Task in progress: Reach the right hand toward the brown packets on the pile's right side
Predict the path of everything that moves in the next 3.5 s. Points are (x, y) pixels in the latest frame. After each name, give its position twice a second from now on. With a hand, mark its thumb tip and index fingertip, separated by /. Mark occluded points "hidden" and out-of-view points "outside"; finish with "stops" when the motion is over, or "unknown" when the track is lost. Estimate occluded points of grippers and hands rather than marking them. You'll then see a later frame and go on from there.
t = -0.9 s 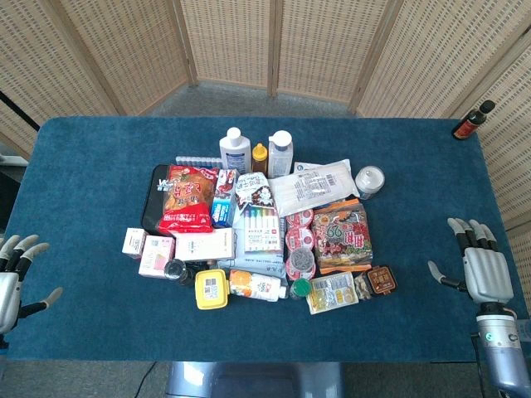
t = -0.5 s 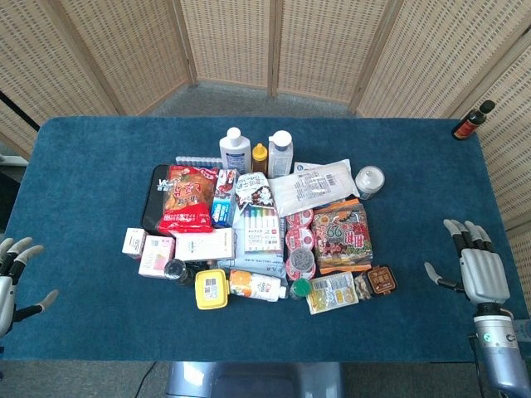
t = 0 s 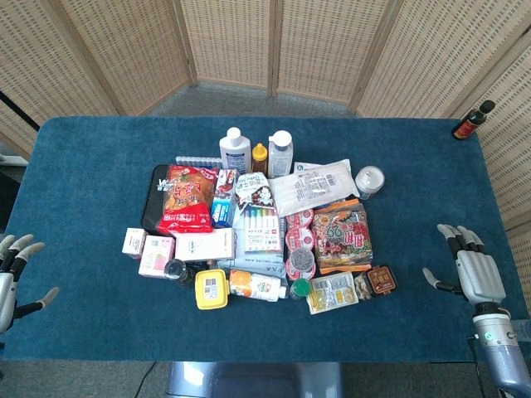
clear jar with brown lid: (376, 283) (376, 283) (376, 283) (376, 283) (373, 280) (375, 281) (381, 275) (381, 252)
left robot hand: (58, 289)/(44, 245) (61, 287)/(47, 243) (60, 287)/(46, 242) (56, 288)/(40, 242) (55, 291)/(42, 255) (57, 295)/(46, 266) (57, 295)/(47, 270) (57, 295)/(47, 270)
right robot hand: (424, 269)/(439, 226) (419, 286)/(428, 242) (399, 301)/(405, 249) (380, 306)/(379, 253) (375, 302)/(370, 247) (373, 299)/(368, 244) (377, 292)/(374, 239) (379, 270)/(379, 218)

